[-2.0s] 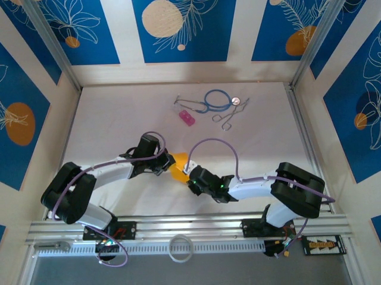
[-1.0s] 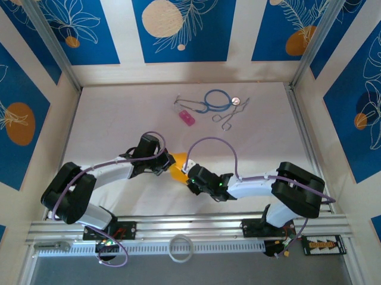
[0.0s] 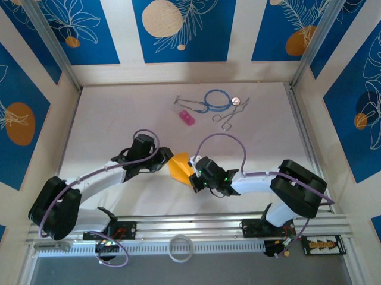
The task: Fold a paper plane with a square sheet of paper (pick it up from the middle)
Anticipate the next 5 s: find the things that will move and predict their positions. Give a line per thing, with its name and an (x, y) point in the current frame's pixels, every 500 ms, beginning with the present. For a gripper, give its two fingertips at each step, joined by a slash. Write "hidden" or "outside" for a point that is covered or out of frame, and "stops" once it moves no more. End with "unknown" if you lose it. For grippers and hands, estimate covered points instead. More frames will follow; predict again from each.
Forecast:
orange folded paper: (182, 169) (182, 168) (183, 168) (183, 169) (184, 169) (184, 171) (183, 172) (182, 173) (179, 175) stops
robot's left gripper: (167, 160)/(172, 155) (170, 162)/(171, 161) (172, 165)/(173, 165) (176, 169)/(176, 169) (176, 170)/(176, 170) (174, 171)/(175, 171) (173, 172)/(173, 172) (169, 171)/(173, 167) (166, 166)/(175, 158) (167, 166)/(172, 161) (171, 164)/(171, 164)
robot's right gripper: (192, 177)/(192, 177) (192, 178)/(192, 178) (192, 178)/(193, 177) (193, 178)/(193, 177) (194, 178)/(194, 178) (194, 180)/(194, 180) (193, 181)/(194, 180) (193, 179)/(193, 179) (192, 178)/(192, 178) (188, 181)/(189, 180) (188, 185)/(190, 181)

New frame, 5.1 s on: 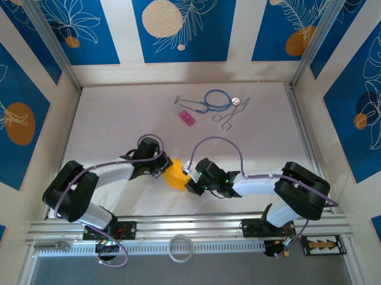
robot's left gripper: (171, 164)/(171, 164) (171, 165)/(171, 165) (172, 164)/(172, 164) (173, 161)/(173, 161) (173, 161)/(173, 161) (173, 161)/(173, 161) (172, 161)/(172, 161) (172, 161)/(172, 161) (170, 163)/(173, 160) (164, 161)/(167, 158) (169, 161)/(169, 160)

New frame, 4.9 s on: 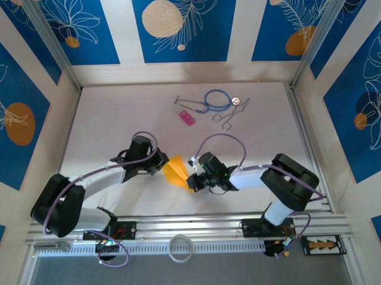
robot's left gripper: (168, 160)/(168, 160) (172, 159)/(172, 159) (178, 159)/(178, 159) (180, 162)/(180, 162) (182, 167)/(182, 167) (185, 164)/(185, 164) stops

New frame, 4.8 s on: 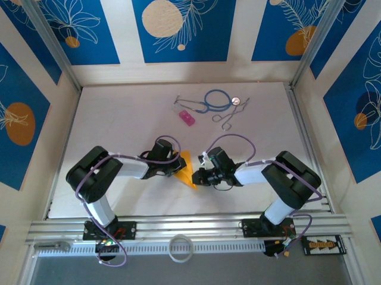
robot's right gripper: (192, 181)/(193, 181) (193, 183)/(194, 183) (194, 186)/(195, 186) (195, 187)/(195, 187) (196, 188)/(197, 188) (196, 189)/(198, 189) (197, 189)/(198, 189) (196, 181)/(197, 181) (190, 185)/(190, 185) (194, 188)/(194, 188) (199, 192)/(199, 192)

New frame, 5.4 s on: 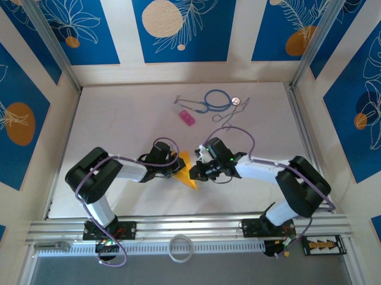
robot's left gripper: (184, 165)/(184, 165) (184, 165)/(184, 165) (184, 165)/(184, 165) (183, 166)/(183, 166) (188, 172)/(188, 172) (185, 168)/(185, 168) (180, 161)/(180, 161) (171, 154)/(171, 154) (163, 148)/(164, 147) (184, 155)/(184, 155) (181, 162)/(181, 162)

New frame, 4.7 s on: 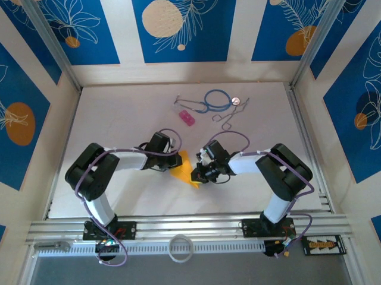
robot's left gripper: (181, 163)/(181, 163) (181, 162)/(181, 162) (181, 162)/(181, 162) (180, 162)/(181, 162) (182, 161)/(182, 161) (184, 163)/(184, 163) (185, 163)/(185, 163) (185, 163)/(186, 162) (187, 163)/(188, 162) (176, 155)/(177, 154) (182, 149)/(183, 148)
robot's right gripper: (192, 180)/(192, 180) (185, 170)/(185, 170) (192, 180)/(193, 180) (202, 188)/(202, 188) (203, 180)/(204, 180) (202, 178)/(202, 178) (196, 176)/(196, 176) (194, 178)/(194, 178) (194, 178)/(194, 178) (195, 178)/(195, 178) (196, 177)/(198, 177)

